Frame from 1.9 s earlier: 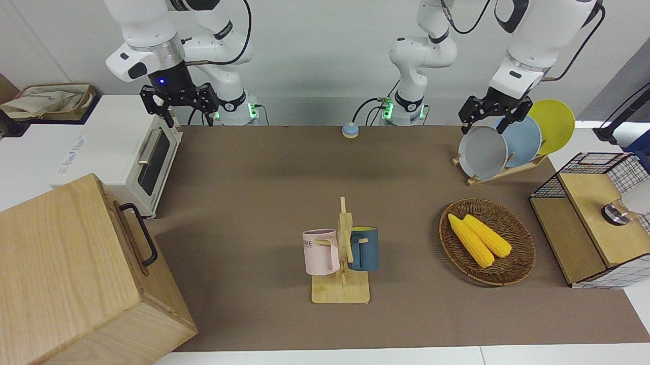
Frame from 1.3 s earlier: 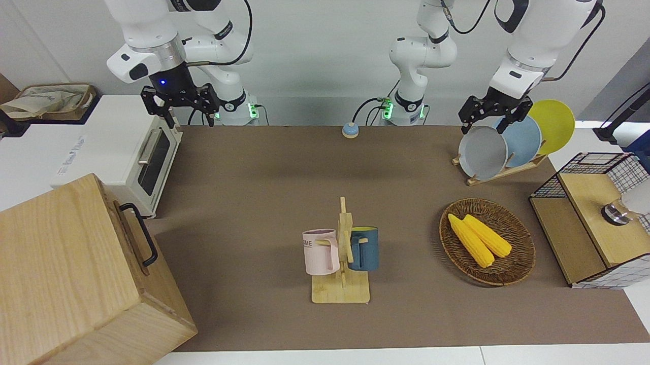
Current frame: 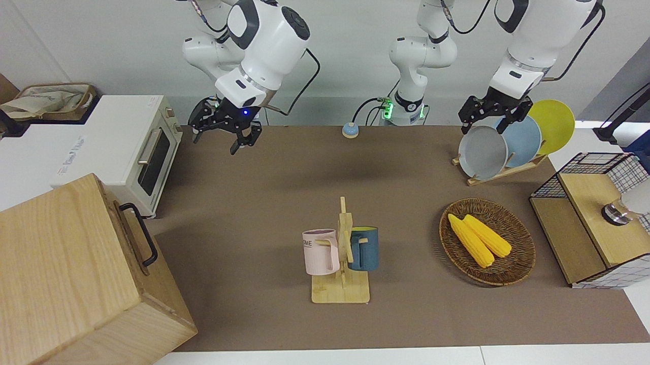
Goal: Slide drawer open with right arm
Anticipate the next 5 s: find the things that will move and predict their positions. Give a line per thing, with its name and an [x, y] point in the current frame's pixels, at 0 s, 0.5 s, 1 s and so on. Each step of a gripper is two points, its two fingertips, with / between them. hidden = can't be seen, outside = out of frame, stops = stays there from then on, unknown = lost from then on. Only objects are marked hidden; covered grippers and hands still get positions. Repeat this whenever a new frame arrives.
left gripper: [194, 142]/[232, 154] [196, 156]/[225, 169] [196, 171]/[218, 185] [190, 181]/[209, 196] [179, 190]/[197, 206] [161, 204]/[179, 220] [146, 212]/[164, 228] [137, 218]/[155, 233] [129, 224]/[146, 237] [133, 229]/[140, 235] [135, 230]/[140, 235]

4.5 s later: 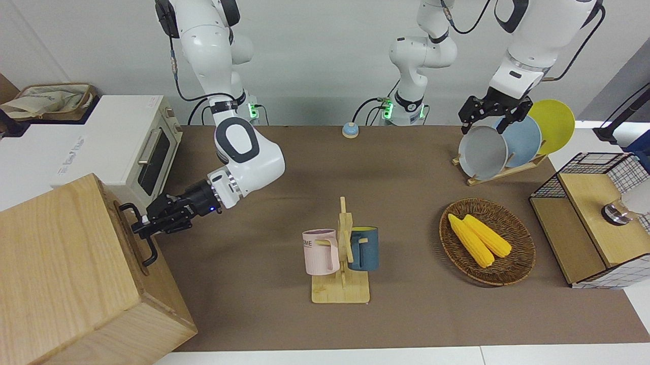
wooden drawer with black handle: [75, 275] [75, 275] [84, 270] [112, 256] [139, 240] [157, 230] [166, 225] [174, 222] [180, 218] stops
small green packet: hidden hidden hidden [130, 236] [158, 221] [178, 211] [187, 206] [194, 202] [201, 198] stops
left gripper: [133, 229]/[140, 235] [135, 230]/[140, 235] [144, 225]/[149, 231] [172, 212]/[178, 217] [200, 196]/[205, 202] [219, 185]/[224, 191] [228, 181]/[233, 187] [235, 177]/[240, 183] [241, 173]/[246, 179] [245, 168]/[253, 177] [245, 161]/[259, 176]

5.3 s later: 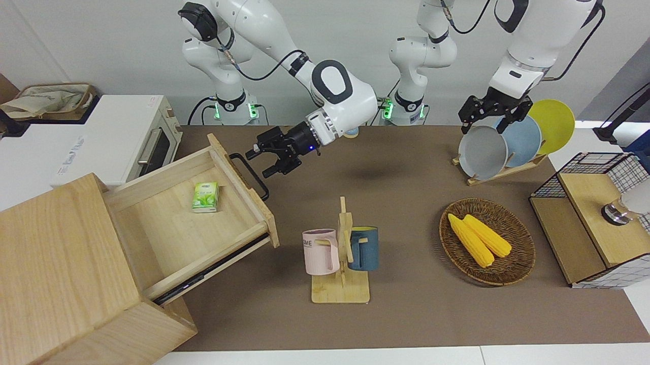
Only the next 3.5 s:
left gripper: [246, 157]/[263, 176] [249, 156]/[267, 175] [259, 149]/[275, 168] [254, 134]/[281, 151] [227, 124]/[260, 136] [194, 116]/[233, 121] [170, 112]/[211, 113] [158, 114]/[197, 114]

